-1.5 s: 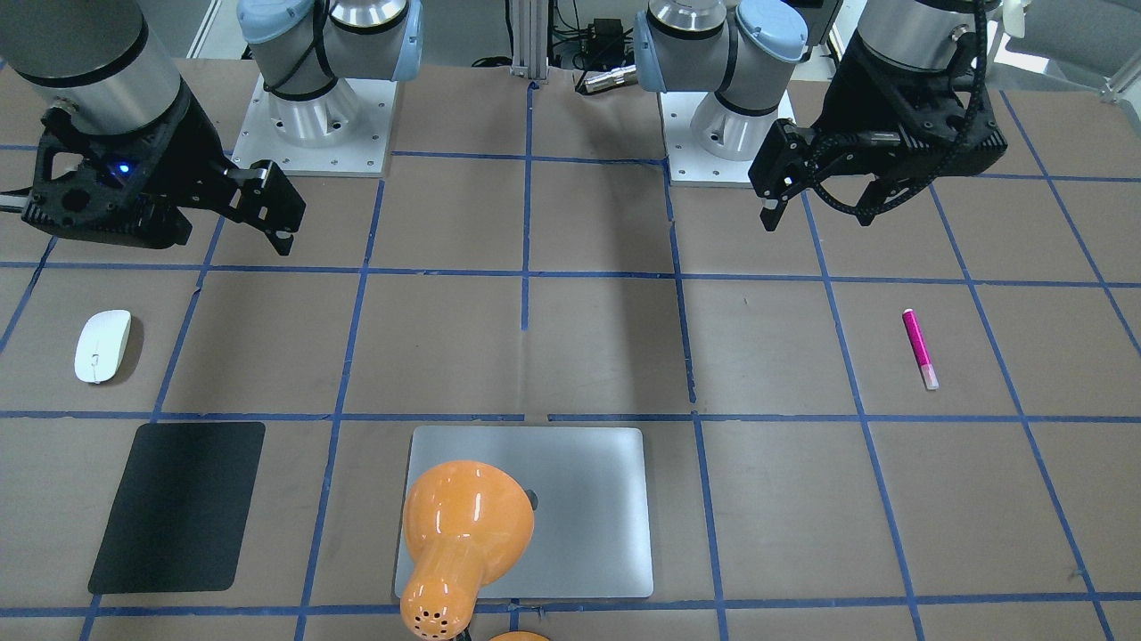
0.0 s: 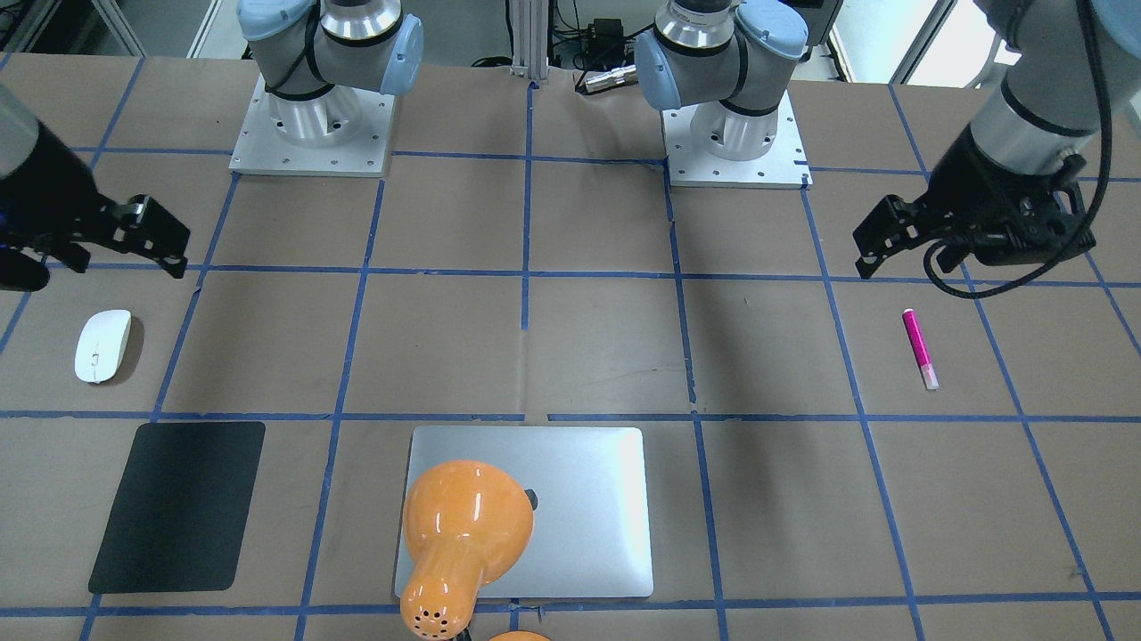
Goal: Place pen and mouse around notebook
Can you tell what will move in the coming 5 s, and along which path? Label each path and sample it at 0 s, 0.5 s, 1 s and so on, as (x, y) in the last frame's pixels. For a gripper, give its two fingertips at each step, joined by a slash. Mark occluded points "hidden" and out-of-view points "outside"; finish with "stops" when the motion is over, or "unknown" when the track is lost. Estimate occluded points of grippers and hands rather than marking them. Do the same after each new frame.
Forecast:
white computer mouse: (103, 345) (103, 345) (103, 345) (103, 345) (103, 345) (101, 345) (92, 345) (99, 366) (128, 419) (157, 471) (167, 484)
pink pen: (920, 349) (920, 349) (920, 349) (920, 349) (920, 349) (920, 348) (919, 345) (875, 345) (767, 348) (659, 351) (587, 334)
robot's left gripper: (934, 267)/(860, 273) (961, 346)/(896, 343) (960, 355)/(901, 350) (947, 360)/(899, 355) (939, 362)/(905, 359) (925, 362)/(916, 361) (931, 359)/(923, 359) (909, 357)/(901, 359) (813, 364)/(807, 370) (675, 356)/(671, 363) (595, 331)/(592, 339)
robot's right gripper: (185, 271)/(95, 266) (118, 327)/(38, 326) (121, 348)/(52, 352) (129, 341)/(63, 345) (139, 340)/(77, 346) (131, 349)/(71, 356) (123, 351)/(82, 356) (106, 350)/(63, 353) (141, 412)/(92, 413) (186, 482)/(140, 483) (196, 493)/(151, 495)

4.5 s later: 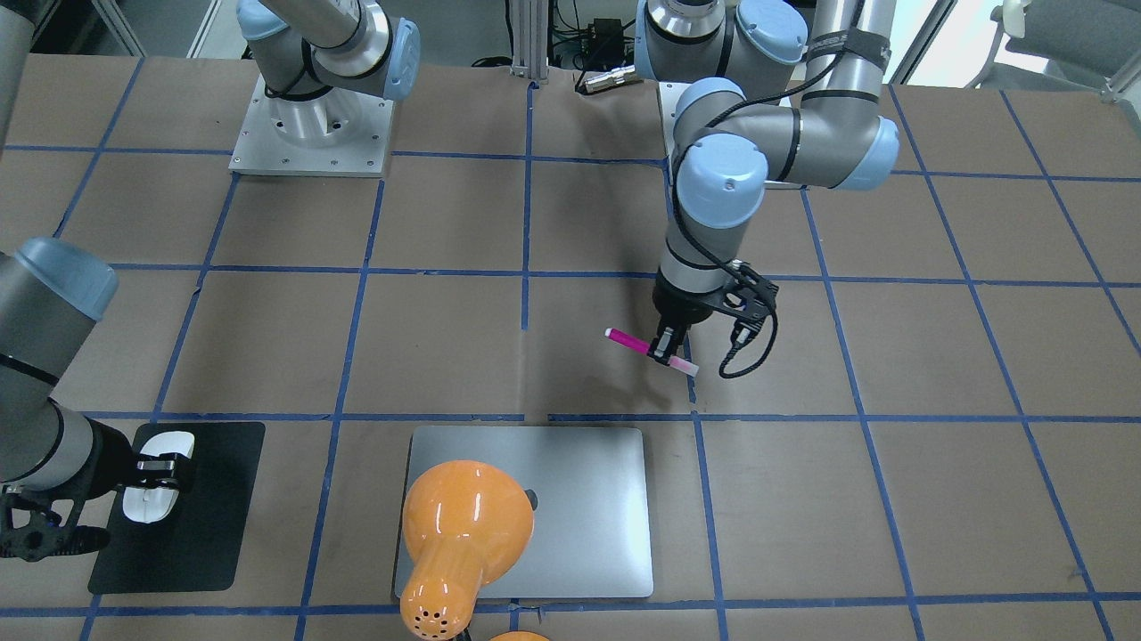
white computer mouse: (159, 475) (168, 484) (178, 489) stops
pink pen: (651, 351) (582, 333) (545, 325) (532, 325) (524, 327) stops
robot's left gripper: (666, 354)/(662, 361) (591, 330)/(588, 338) (556, 322)/(553, 329) (543, 323)/(540, 330) (535, 326)/(532, 334) (538, 330)/(535, 337) (539, 334)/(536, 341) (555, 317)/(530, 353) (628, 272)/(581, 298) (761, 236)/(695, 240) (819, 228)/(736, 228)
robot's right gripper: (188, 483)/(141, 485) (197, 493)/(152, 495) (207, 491)/(156, 494) (205, 491)/(133, 494) (193, 483)/(118, 486) (236, 411)/(150, 411) (314, 303)/(225, 303) (320, 269)/(230, 269) stops

